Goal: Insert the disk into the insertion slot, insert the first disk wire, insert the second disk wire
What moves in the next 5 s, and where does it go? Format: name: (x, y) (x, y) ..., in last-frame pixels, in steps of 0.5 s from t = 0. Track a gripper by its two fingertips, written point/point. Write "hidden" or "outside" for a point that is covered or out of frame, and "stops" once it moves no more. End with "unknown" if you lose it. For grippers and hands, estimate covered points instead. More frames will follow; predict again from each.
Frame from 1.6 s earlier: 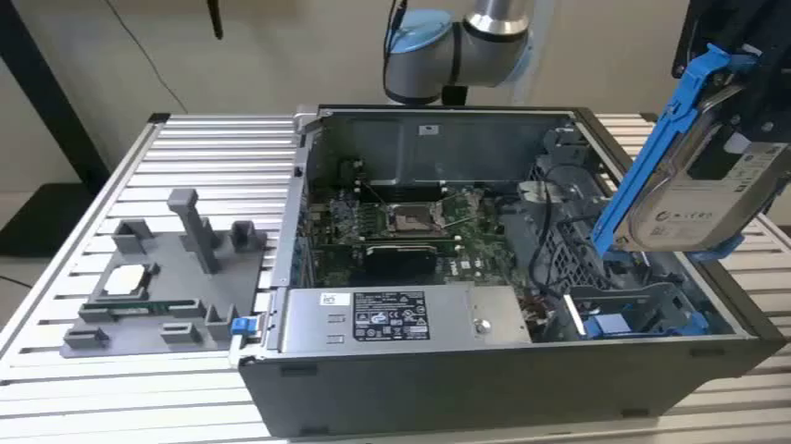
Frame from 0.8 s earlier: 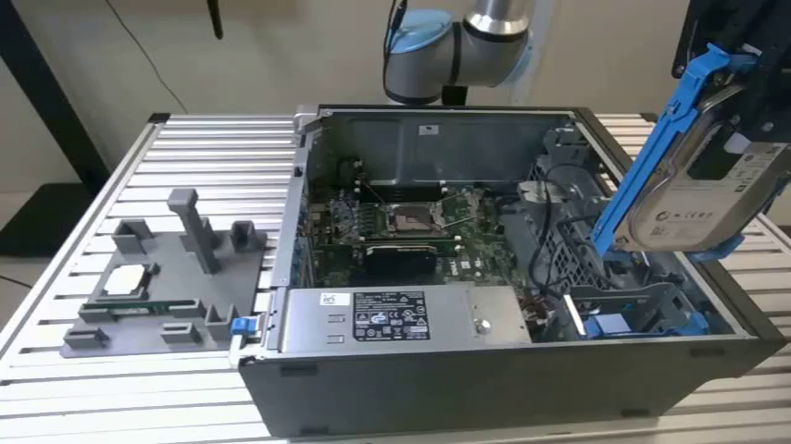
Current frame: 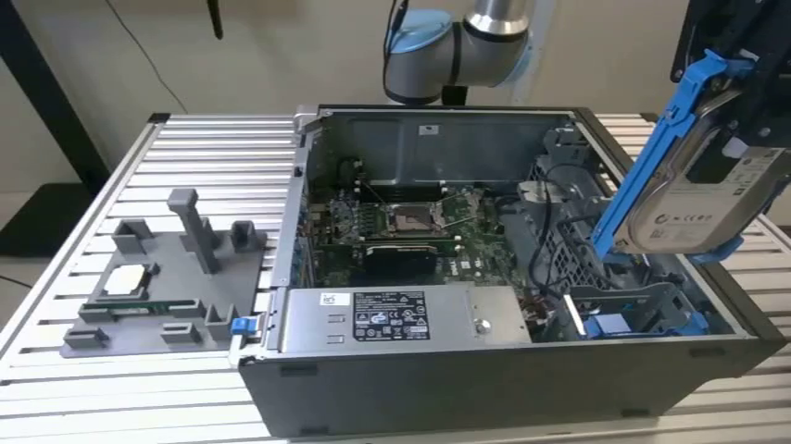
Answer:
hard disk in blue caddy: (702, 165) (697, 171) (693, 178) (691, 180) (690, 182) (688, 184) (686, 187) (682, 195) (677, 204) (673, 212) (669, 221)
gripper: (689, 168)/(689, 168) (684, 177)/(684, 177) (680, 182)/(680, 182) (680, 184)/(680, 184) (679, 185)/(679, 185) (678, 186)/(678, 186) (676, 189)/(676, 189) (670, 197)/(670, 197) (669, 205)/(669, 205) (666, 212)/(666, 212) (663, 221)/(663, 221)

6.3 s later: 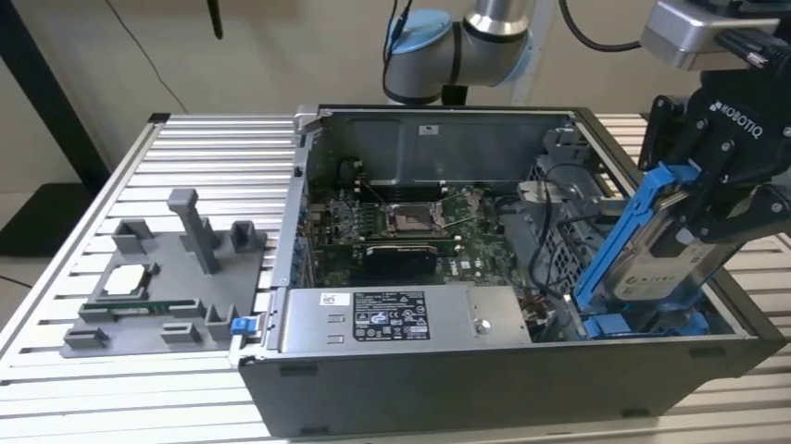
hard disk in blue caddy: (659, 242) (655, 247) (652, 252) (648, 258) (644, 264) (641, 271) (639, 279) stops
gripper: (655, 239)/(655, 239) (653, 242)/(653, 242) (650, 248)/(650, 248) (645, 254)/(645, 254) (640, 261)/(640, 261) (638, 264)/(638, 264) (638, 264)/(638, 264) (638, 263)/(638, 263) (638, 263)/(638, 263) (623, 215)/(677, 291) (620, 213)/(673, 288)

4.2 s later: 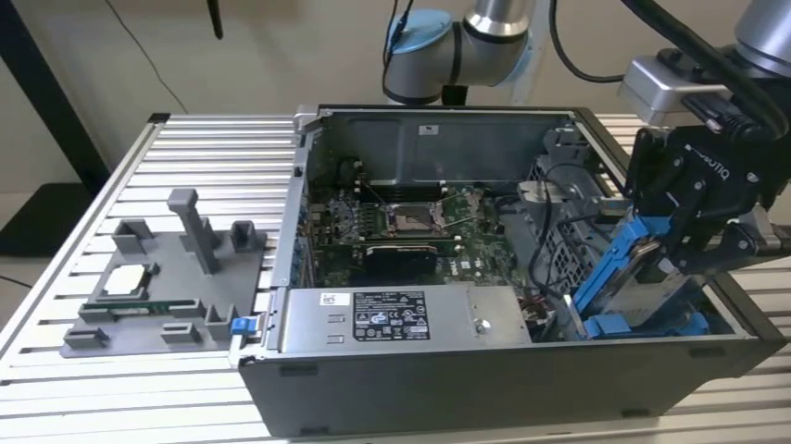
hard disk in blue caddy: (639, 281) (640, 282) (640, 282) (638, 280) (635, 276) (613, 334) stops
gripper: (639, 263)/(639, 263) (623, 214)/(677, 290) (618, 212)/(670, 286) (615, 210)/(665, 284) (614, 204)/(662, 278) (624, 202)/(675, 279) (625, 200)/(677, 277) (625, 200)/(677, 277) (625, 200)/(677, 277) (624, 199)/(675, 275) (619, 193)/(666, 269)

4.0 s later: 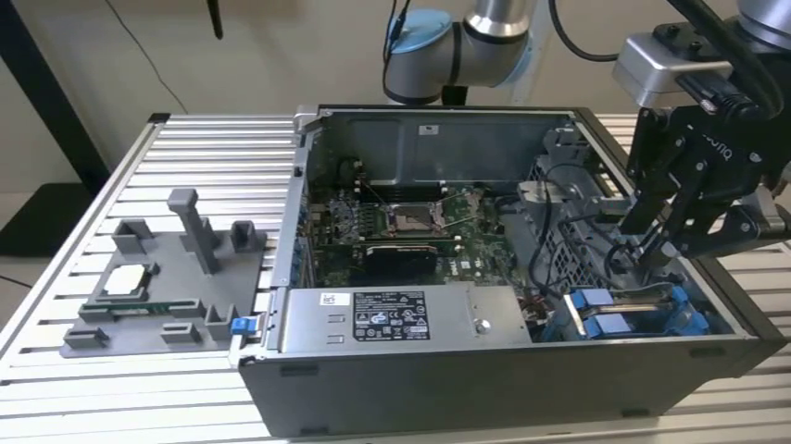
gripper: (625, 200)/(677, 277) (624, 199)/(675, 275) (619, 193)/(666, 269) (613, 183)/(655, 258) (607, 175)/(644, 249) (605, 170)/(641, 242) (606, 169)/(640, 240) (611, 211)/(611, 211) stops

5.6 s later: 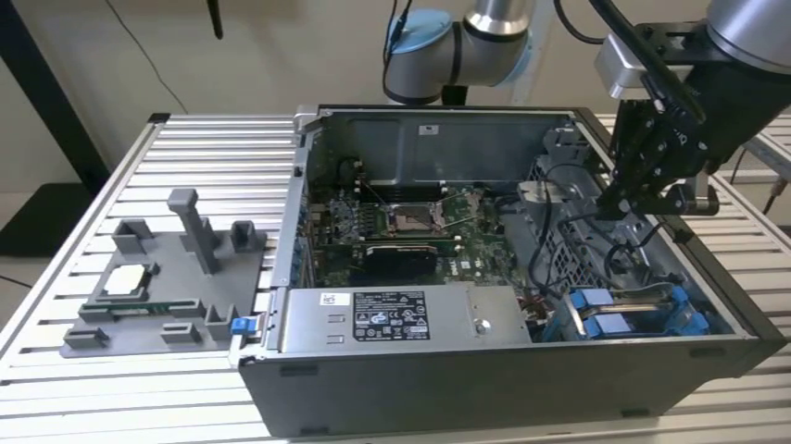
gripper: (609, 210)/(609, 210) (611, 213)/(611, 213) (616, 222)/(616, 222) (625, 238)/(625, 238) (631, 250)/(631, 250) (637, 258)/(637, 258) (648, 263)/(648, 263) (653, 267)/(653, 267) (656, 270)/(656, 270) (654, 275)/(654, 275) (654, 279)/(654, 279)

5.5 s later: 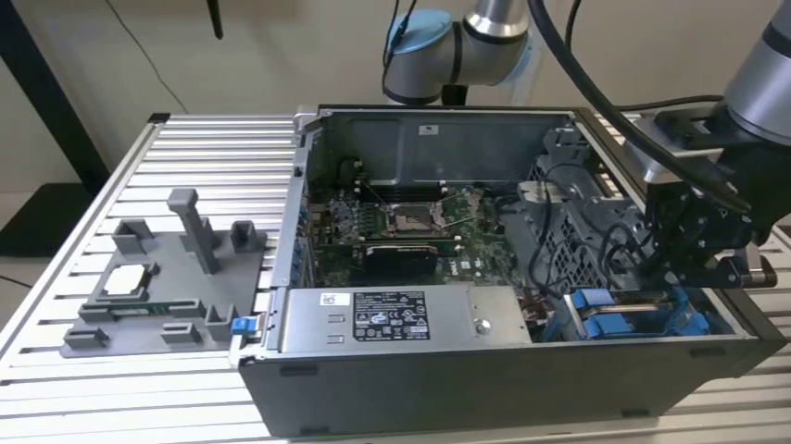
gripper: (655, 280)/(655, 280) (654, 281)/(654, 281) (652, 282)/(652, 282) (652, 283)/(652, 283) (651, 285)/(651, 285) (650, 287)/(650, 287) (649, 289)/(649, 289) (633, 250)/(677, 323) (637, 243)/(683, 315) (645, 230)/(693, 304) (652, 220)/(703, 294)

